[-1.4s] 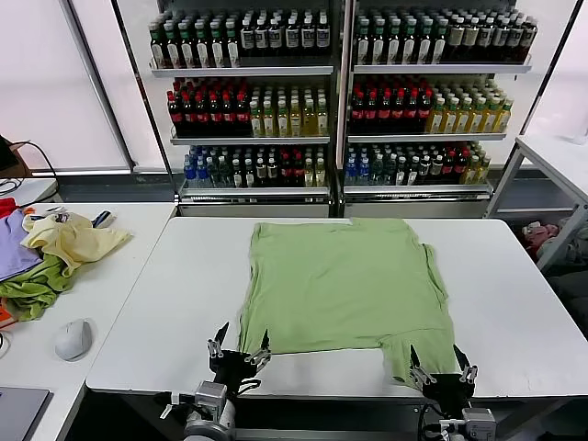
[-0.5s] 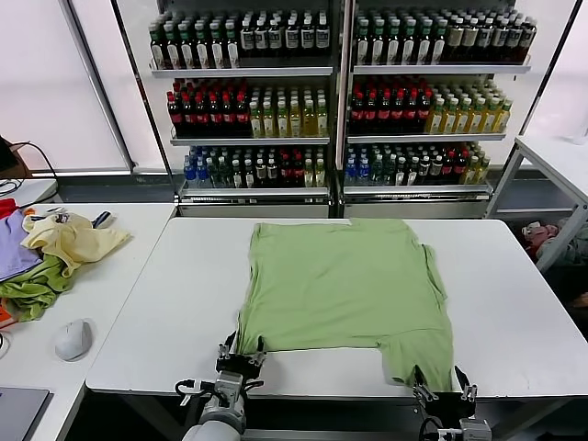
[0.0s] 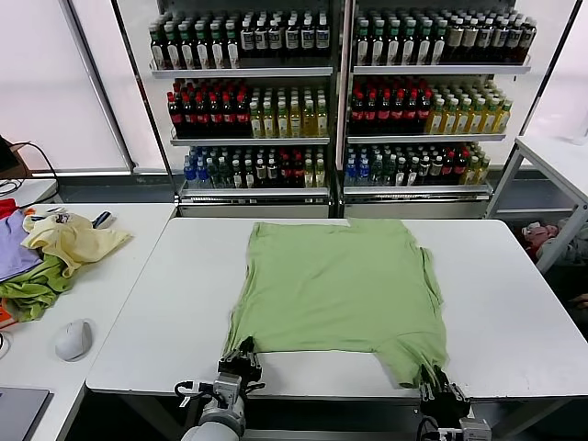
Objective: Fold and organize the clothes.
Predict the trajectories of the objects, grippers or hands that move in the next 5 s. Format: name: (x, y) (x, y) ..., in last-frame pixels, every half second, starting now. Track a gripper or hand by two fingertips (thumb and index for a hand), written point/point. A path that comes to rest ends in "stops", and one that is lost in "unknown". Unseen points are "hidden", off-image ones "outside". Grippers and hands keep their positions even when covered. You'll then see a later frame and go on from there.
light green polo shirt: (343, 290) (341, 287) (340, 283) (339, 279) (338, 268) (337, 264) stops
robot's left gripper: (247, 346)/(249, 347) (245, 344)/(247, 344) (241, 321)/(243, 321) (250, 304)/(252, 304) (258, 286)/(260, 286) (262, 272)/(264, 272) (261, 267)/(262, 268) (258, 265)/(266, 268) (237, 270)/(264, 280) (239, 281)/(271, 289) (246, 282)/(264, 287)
robot's right gripper: (434, 371)/(426, 370) (434, 357)/(431, 357) (439, 339)/(436, 339) (441, 311)/(438, 311) (438, 279)/(435, 279) (434, 265)/(431, 265) (422, 257)/(419, 258) (416, 257)/(406, 259) (451, 266)/(418, 269) (469, 286)/(432, 287) (446, 300)/(419, 301)

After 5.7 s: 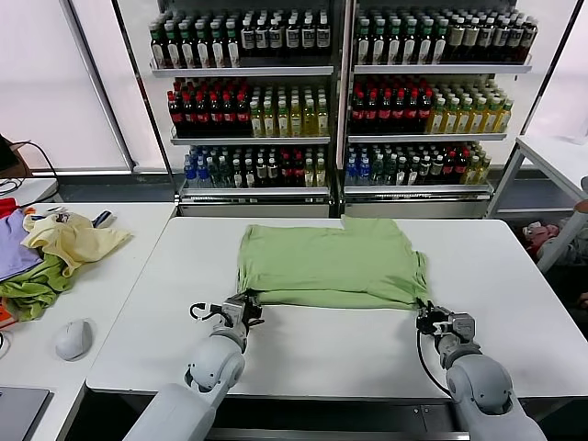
light green polo shirt: (334, 266) (338, 277) (340, 299) (341, 307) (341, 307) (341, 307) (341, 307) (341, 307) (340, 307) (337, 306) (332, 305)
human hand: (586, 199)/(575, 208) outside outside outside outside (586, 158)/(569, 167) (581, 154)/(557, 180) (572, 161)/(548, 190) (569, 167)/(546, 199) (574, 168)/(552, 200) (586, 168)/(569, 190)
robot's left gripper: (251, 294)/(253, 294) (248, 300)/(250, 301) (250, 330)/(252, 330) (237, 342)/(258, 350) (210, 316)/(246, 328) (215, 275)/(249, 283) (230, 256)/(261, 262) (234, 260)/(264, 264) (234, 270)/(258, 272) (249, 278)/(255, 278) (247, 278)/(249, 278)
robot's right gripper: (427, 309)/(424, 309) (438, 320)/(434, 320) (447, 339)/(442, 340) (464, 325)/(436, 331) (468, 291)/(428, 298) (437, 256)/(402, 260) (418, 237)/(387, 240) (410, 234)/(381, 236) (397, 240)/(370, 241) (389, 251)/(376, 251) (387, 248)/(384, 248)

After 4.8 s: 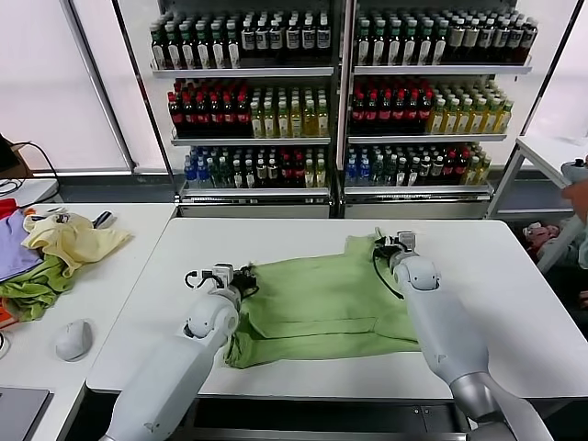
light green polo shirt: (333, 304) (332, 308) (332, 315) (333, 318) (333, 320) (333, 322) (319, 320) (306, 319) (263, 314) (273, 311) (292, 312)
human hand: (585, 163)/(563, 192) (586, 178)/(582, 186) outside outside outside (586, 221)/(578, 230) (584, 200)/(562, 220) (581, 179)/(546, 210) (583, 175)/(560, 181) outside outside
robot's left gripper: (248, 278)/(250, 279) (247, 275)/(249, 275) (245, 283)/(247, 283) (244, 303)/(246, 304) (233, 301)/(253, 305) (217, 314)/(252, 316) (220, 328)/(244, 327) (217, 322)/(221, 322) (165, 296)/(168, 296) (201, 276)/(204, 275) (270, 283)/(273, 283)
robot's right gripper: (387, 250)/(381, 250) (396, 242)/(394, 242) (411, 259)/(408, 259) (420, 287)/(417, 287) (434, 297)/(410, 298) (442, 303)/(407, 304) (443, 304)/(407, 305) (440, 302)/(404, 303) (440, 297)/(404, 298) (442, 292)/(406, 295) (442, 290)/(405, 293)

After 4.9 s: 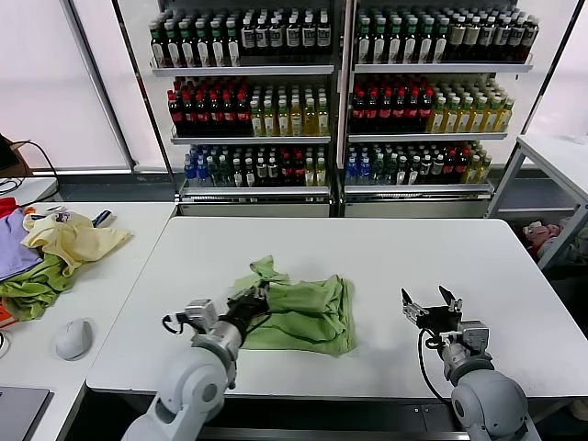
light green polo shirt: (290, 312) (299, 313) (303, 314) (305, 315) (306, 315) (304, 315) (296, 314) (261, 309) (165, 278) (208, 277) (242, 283)
human hand: outside outside outside outside outside outside (580, 187)/(571, 199) (548, 160)/(539, 182) outside outside outside
robot's left gripper: (258, 282)/(261, 281) (312, 287)/(315, 287) (326, 287)/(346, 290) (285, 286)/(319, 287) (244, 300)/(277, 301) (249, 313)/(268, 314) (261, 316)/(264, 315) (232, 301)/(234, 300) (148, 256)/(151, 255) (199, 253)/(203, 253) (286, 270)/(289, 271)

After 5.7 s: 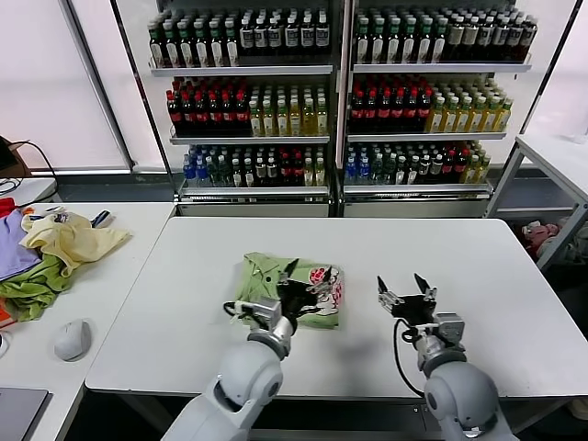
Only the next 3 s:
light green polo shirt: (289, 291) (297, 288) (305, 286) (313, 283) (349, 276) (354, 277) (354, 277)
robot's left gripper: (307, 266)/(337, 274) (242, 270)/(279, 273) (215, 283)/(253, 283) (210, 288)/(249, 288) (213, 292)/(252, 293) (209, 294)/(250, 296) (209, 297)/(250, 299)
robot's right gripper: (425, 278)/(388, 280) (367, 281)/(335, 283) (341, 287)/(317, 288) (348, 274)/(342, 274) (391, 259)/(384, 260) (425, 251)/(396, 256) (446, 269)/(407, 273)

